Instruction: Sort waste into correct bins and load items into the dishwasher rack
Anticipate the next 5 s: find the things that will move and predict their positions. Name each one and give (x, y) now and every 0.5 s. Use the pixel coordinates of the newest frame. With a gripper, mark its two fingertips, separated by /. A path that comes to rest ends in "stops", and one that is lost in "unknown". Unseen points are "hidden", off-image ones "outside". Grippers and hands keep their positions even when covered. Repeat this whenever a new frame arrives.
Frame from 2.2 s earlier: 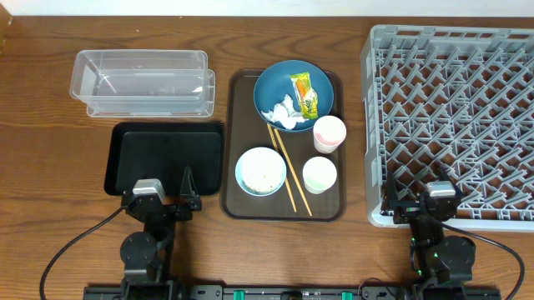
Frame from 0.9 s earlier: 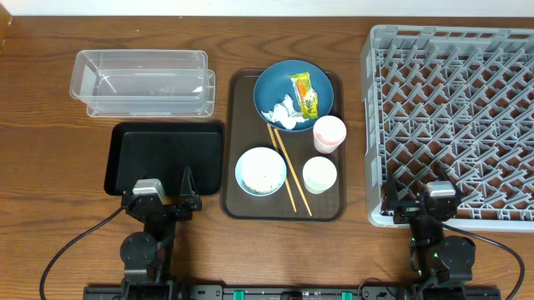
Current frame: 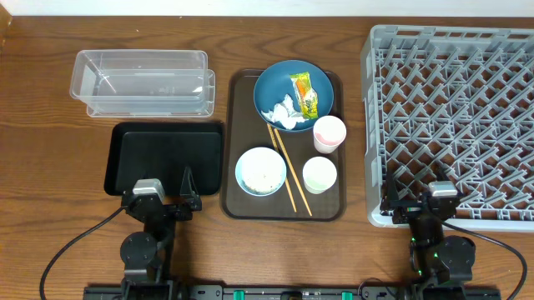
crumpled white napkin: (285, 112) (285, 112) (285, 112) (285, 112) (285, 112) (285, 112) (285, 112) (285, 112) (288, 114) (284, 104) (228, 59)
robot's left gripper: (146, 173)/(187, 169) (150, 178)/(189, 172) (149, 170)/(190, 163) (157, 178)/(198, 172) (170, 147)/(207, 138) (226, 75)/(264, 79) (264, 90)/(298, 98) (272, 106)/(301, 112) (281, 110)/(291, 112) (280, 107)/(281, 107) (216, 49)/(218, 49)
robot's right gripper: (388, 171)/(434, 169) (391, 174)/(438, 172) (398, 163)/(446, 162) (394, 158)/(443, 157) stops

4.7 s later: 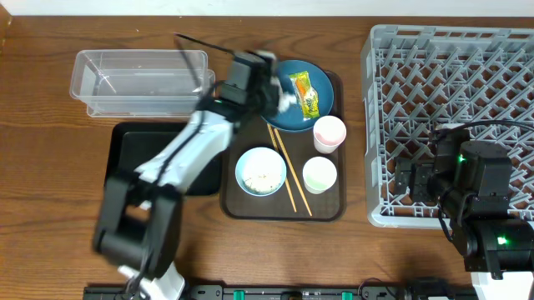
crumpled white napkin: (280, 97) (206, 54) (190, 88) (189, 90) stops
robot's left gripper: (270, 88)/(270, 88) (186, 50)/(188, 50) (166, 61)/(187, 56) (229, 59)/(261, 55) (264, 85)/(296, 83) (278, 68)/(311, 71) (289, 83)/(323, 84) (287, 93)/(321, 91) (288, 97)/(321, 96) (295, 102)/(314, 102) (301, 104)/(304, 104)

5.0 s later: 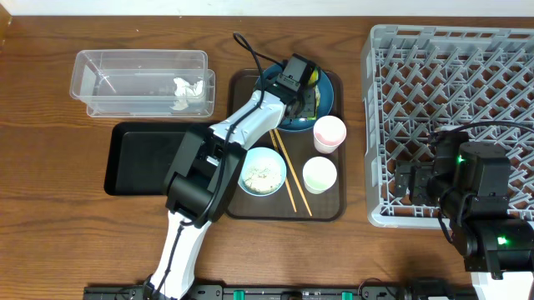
yellow snack wrapper: (311, 94) (295, 89) (233, 49) (177, 73) (169, 82) (164, 88) hidden (160, 83) stops
robot's left gripper: (301, 104)/(304, 104) (289, 101)/(290, 101) (213, 56)/(214, 56) (166, 73)/(168, 72) (157, 78)/(176, 72) (146, 78)/(182, 67) (160, 142)/(196, 132) (164, 162)/(206, 153) (231, 143)/(269, 145) (257, 157)/(288, 162) (269, 165)/(296, 171)

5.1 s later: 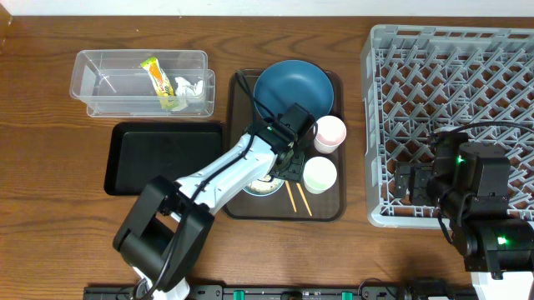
light blue bowl: (260, 172) (259, 172) (248, 163) (237, 154) (226, 146) (205, 145) (184, 145) (181, 144) (178, 142) (182, 142) (208, 145)
leftover white rice: (262, 175) (261, 175) (250, 167) (238, 159) (227, 152) (200, 154) (174, 157) (175, 167) stops
robot's left gripper: (271, 166)/(296, 171) (281, 171)/(285, 172) (279, 173)/(280, 173) (274, 164)/(275, 164) (246, 142)/(247, 142) (203, 132)/(203, 132) (183, 132)/(183, 132) (171, 130)/(171, 130) (169, 130)/(168, 129) (167, 129)/(167, 129) (191, 128)/(191, 128)

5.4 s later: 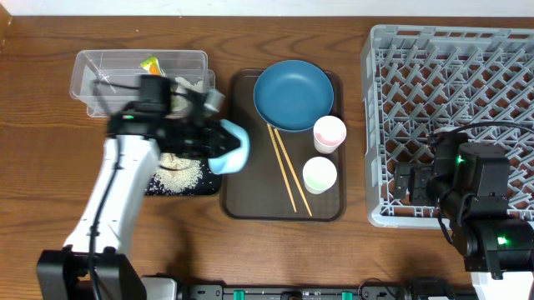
light blue bowl: (229, 147) (245, 159) (249, 164) (254, 168) stops
pale green cup: (320, 175) (320, 175) (320, 175) (320, 175) (317, 177) (310, 172) (299, 137) (302, 120) (322, 134) (330, 139) (330, 138)
robot's left gripper: (241, 146)/(242, 146) (274, 171)/(274, 171) (268, 174)/(280, 178) (273, 145)/(294, 153) (295, 168)/(314, 178) (301, 178)/(302, 179) (284, 124)/(284, 124) (296, 122)/(296, 122) (317, 139)/(317, 139) (322, 143)/(322, 143) (322, 143)/(323, 142)
robot's right gripper: (394, 165)/(442, 164) (394, 165)/(442, 164) (394, 165)/(442, 164) (394, 165)/(442, 164) (394, 165)/(442, 164) (395, 165)/(443, 163) (367, 149)/(408, 134) (334, 169)/(348, 133) (333, 163)/(341, 123) (332, 167)/(334, 126) (325, 166)/(327, 126)

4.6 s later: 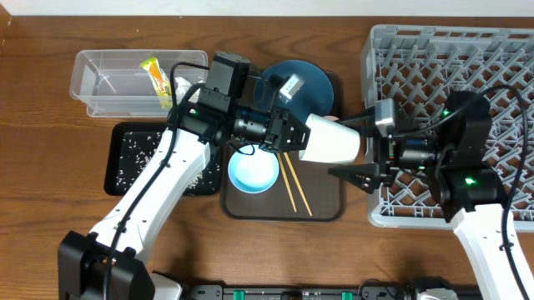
pale green cup: (330, 139) (330, 138) (334, 140) (335, 140) (334, 140) (343, 137) (390, 114) (441, 88) hidden hidden (532, 179)
robot's left gripper: (322, 143)/(322, 143) (322, 143)/(323, 143) (327, 145)/(327, 145) (327, 145)/(327, 144) (324, 143)/(330, 141) (269, 155)/(290, 151) (200, 151)/(229, 149) (191, 150)/(221, 148) stops
robot's right gripper: (328, 169)/(330, 128) (325, 165)/(327, 126) (322, 165)/(325, 127) (322, 162)/(325, 129) (321, 163)/(324, 132) (324, 155)/(338, 135) (373, 123)/(401, 113) (466, 109)/(502, 113) (531, 111)/outside outside outside

